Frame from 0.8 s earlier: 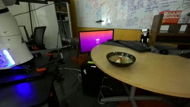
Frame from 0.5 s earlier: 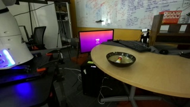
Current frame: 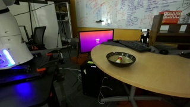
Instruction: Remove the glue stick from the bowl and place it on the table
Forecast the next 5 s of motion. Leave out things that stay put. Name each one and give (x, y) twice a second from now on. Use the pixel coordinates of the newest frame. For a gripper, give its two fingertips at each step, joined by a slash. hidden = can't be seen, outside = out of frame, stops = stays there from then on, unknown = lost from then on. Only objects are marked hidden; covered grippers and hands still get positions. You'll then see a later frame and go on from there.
glue stick with white cap: (119, 60) (119, 60) (119, 60) (119, 60) (119, 60) (119, 60) (119, 60) (120, 59) (132, 54) (143, 54) (147, 62)
black two-finger gripper: outside (95, 15)/(109, 12) (102, 34)/(115, 35) (105, 35)/(118, 37) (108, 43)/(121, 45) (111, 52)/(124, 55) (116, 59)/(124, 61) (118, 58)/(123, 60) (129, 54)/(135, 54) (140, 54)/(146, 54) (144, 60)/(153, 60)

